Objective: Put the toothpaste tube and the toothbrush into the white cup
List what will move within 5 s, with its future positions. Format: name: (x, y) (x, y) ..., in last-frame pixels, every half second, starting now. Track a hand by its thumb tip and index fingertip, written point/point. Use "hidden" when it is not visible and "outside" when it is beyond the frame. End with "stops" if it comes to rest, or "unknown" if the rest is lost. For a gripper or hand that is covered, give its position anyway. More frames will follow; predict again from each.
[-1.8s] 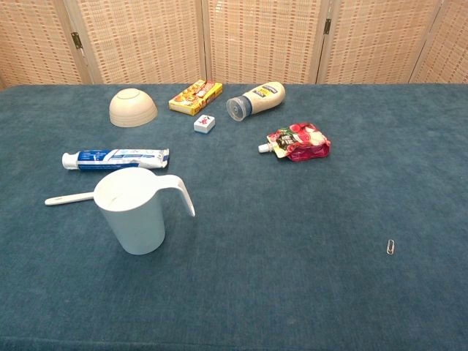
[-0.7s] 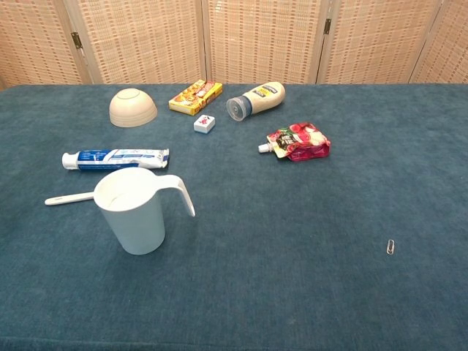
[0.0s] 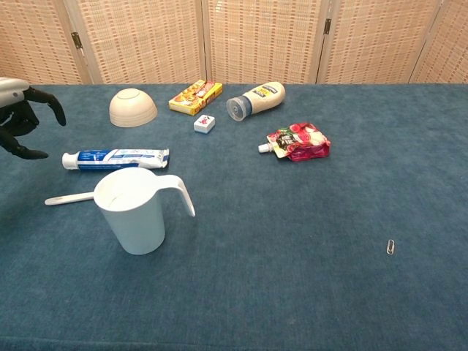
blue and white toothpaste tube: (116, 159) (116, 159) (116, 159) (116, 161) (117, 163) (116, 156) (111, 130) (109, 82) (113, 70) (110, 91) (111, 123)
left robot hand: (47, 156)/(64, 124) (83, 160)/(101, 130) (107, 165)/(128, 139) (115, 172)/(140, 152) (118, 172)/(140, 155) (127, 164)/(137, 145) (120, 132)/(121, 108) (105, 75)/(101, 42) (102, 56)/(102, 25) (100, 88)/(113, 54) (101, 127)/(122, 92)

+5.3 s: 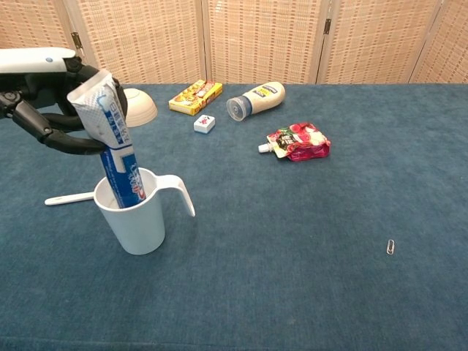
blue and white toothpaste tube: (113, 144) (113, 163) (121, 162) (111, 172) (108, 175) (110, 171) stops
white toothbrush: (94, 195) (94, 195) (94, 195) (94, 195) (94, 195) (94, 195) (94, 195) (94, 195) (94, 194) (94, 192) (95, 154)
left robot hand: (104, 148)/(124, 113) (104, 168)/(122, 137) (93, 135)/(126, 108) (52, 73)/(77, 50) (52, 98)/(60, 84) (83, 161)/(89, 145) (99, 191)/(110, 169) (97, 198)/(108, 178) (97, 202)/(107, 184) (97, 199)/(107, 184) (91, 162)/(107, 140)

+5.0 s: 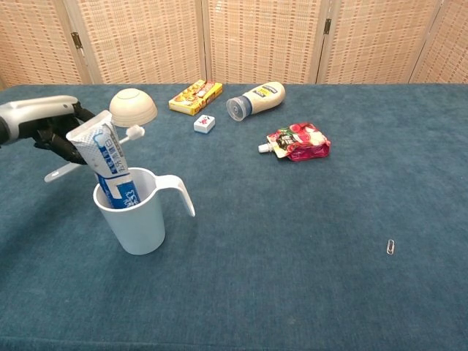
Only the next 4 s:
white toothbrush: (95, 154) (92, 96) (124, 94) (138, 98) (141, 117) (147, 155) (152, 185) stops
left robot hand: (91, 162)/(107, 140) (94, 101)/(98, 85) (126, 97)/(127, 82) (143, 99)/(141, 87) (143, 117)/(144, 107) (139, 120)/(154, 110) (127, 114)/(151, 101) (92, 103)/(109, 93) (60, 97)/(69, 88)

